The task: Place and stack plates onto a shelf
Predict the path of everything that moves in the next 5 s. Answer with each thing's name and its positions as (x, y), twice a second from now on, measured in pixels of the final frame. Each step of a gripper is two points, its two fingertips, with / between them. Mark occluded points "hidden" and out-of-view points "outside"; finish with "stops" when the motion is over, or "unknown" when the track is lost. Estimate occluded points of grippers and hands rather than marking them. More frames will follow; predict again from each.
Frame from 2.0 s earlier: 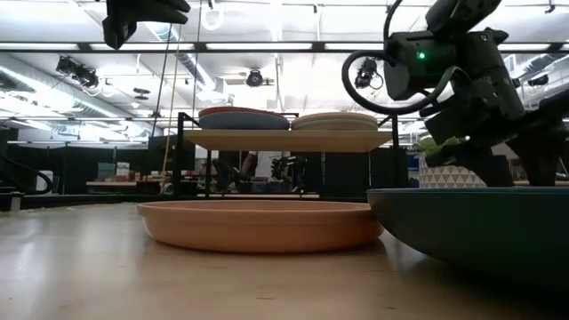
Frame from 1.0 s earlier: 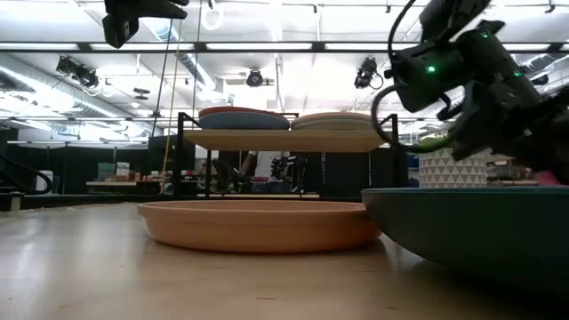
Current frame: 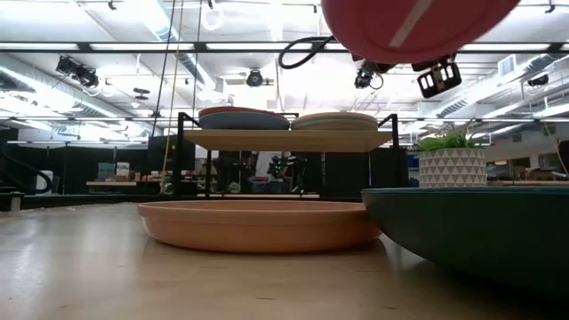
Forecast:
pink plate: (421, 7) (384, 0) (380, 0) (370, 0) (361, 0) (338, 2) (303, 40) (268, 78) (245, 102) (243, 109) (243, 109)
robot's left gripper: outside outside outside outside outside outside (257, 74)/(255, 78) (233, 102)/(231, 106) (234, 103)/(231, 108) (233, 74)/(235, 69) (241, 38)/(241, 15)
robot's right gripper: (442, 54)/(443, 56) (422, 31)/(423, 34) (418, 22)/(419, 25) (409, 12)/(414, 26) (383, 7)/(392, 31) outside/(391, 13) outside outside outside outside outside

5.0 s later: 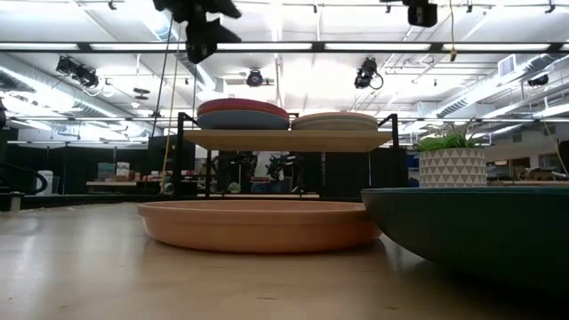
orange plate: (261, 226) (261, 226) (261, 226) (261, 226) (265, 202) (275, 144) (299, 65) (315, 28) (322, 55) (328, 85) (330, 99)
robot's left gripper: (241, 38)/(241, 15) (193, 120)/(199, 99) (173, 188)/(186, 172) (181, 213)/(198, 201) (189, 222)/(194, 220) (215, 186)/(215, 186) (247, 108)/(247, 108) (279, 49)/(279, 49) (290, 64)/(290, 64) (295, 87)/(295, 87) (298, 101)/(298, 101)
robot's right gripper: outside (365, 19)/(369, 37) (362, 37)/(365, 56) (382, 43)/(383, 63) (383, 33)/(385, 53) (385, 29)/(386, 51) outside/(355, 21) outside outside outside outside

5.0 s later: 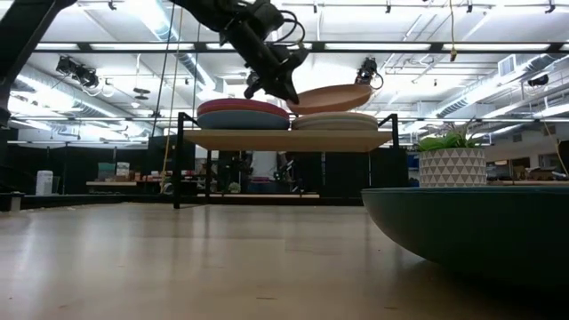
orange plate: (330, 99) (333, 104) (334, 110) (335, 116) stops
dark teal plate: (525, 235) (525, 235) (525, 235) (525, 235) (525, 235) (525, 235) (525, 235) (525, 235) (514, 226) (464, 185) (398, 132)
robot's left gripper: (298, 101)/(298, 101) (299, 109)/(299, 109) (298, 110)/(302, 108) (305, 60)/(310, 55) (311, 23)/(311, 17) (282, 46)/(283, 36) (198, 105)/(199, 98) (177, 116)/(177, 110) (176, 107)/(177, 100) (194, 81)/(195, 68) (211, 72)/(216, 50)
robot's right gripper: outside outside outside outside (398, 5)/(401, 22) (428, 55)/(429, 74) (504, 101)/(493, 121) outside/(567, 182) outside outside (413, 116)/(414, 117)

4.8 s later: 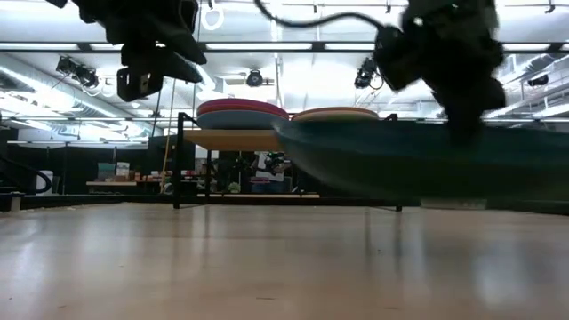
dark teal plate: (434, 160) (344, 91) (308, 65) (300, 60) (307, 46) (293, 17) (277, 2) (261, 33) (244, 64) (232, 90) (236, 95)
robot's left gripper: (199, 79)/(203, 64) (230, 75)/(242, 36) (259, 74)/(272, 32) (266, 62)/(272, 40) (269, 55)/(273, 40) (277, 46)/(280, 32) (269, 26)/(270, 14) (234, 41)/(237, 33) (206, 64)/(212, 59) (220, 95)/(225, 89) (222, 99)/(231, 88)
robot's right gripper: (465, 153)/(466, 153) (390, 94)/(391, 96) (368, 86)/(370, 87) (362, 81)/(364, 84) (354, 54)/(362, 67) (390, 32)/(399, 45) (414, 4)/(421, 18) (401, 16)/(408, 29) (396, 10)/(402, 24) stops

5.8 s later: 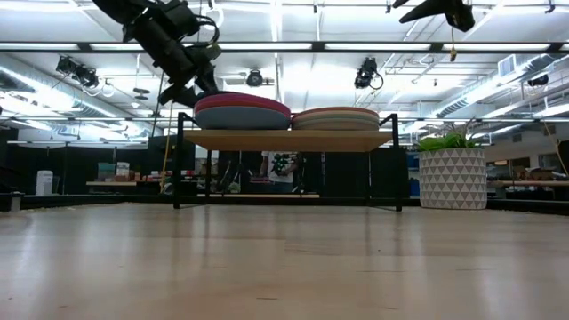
robot's left gripper: (210, 112)/(222, 102) (209, 93)/(220, 83) (239, 58)/(239, 52) (241, 94)/(238, 95) (236, 117)/(234, 119) (237, 117)/(237, 117) (246, 59)/(249, 49) (209, 50)/(211, 36) (173, 71)/(175, 56) (162, 93)/(163, 77) (160, 107)/(161, 95)
robot's right gripper: (393, 8)/(399, 21) (393, 8)/(399, 22) (393, 11)/(399, 23) (387, 16)/(393, 29) (386, 14)/(392, 27) (387, 14)/(393, 26) (398, 15)/(401, 28) (418, 47)/(419, 60) (435, 74)/(436, 88) (435, 100)/(438, 113) (434, 107)/(437, 118)

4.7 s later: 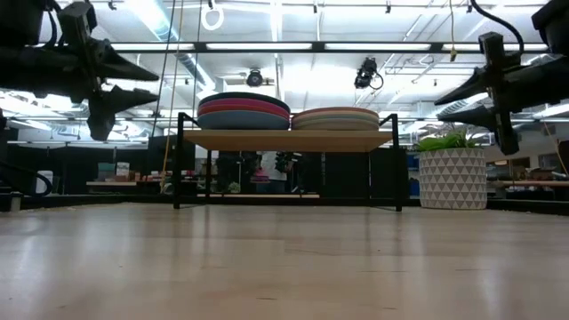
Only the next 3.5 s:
robot's left gripper: (159, 97)/(159, 80) (155, 117)/(157, 116) stops

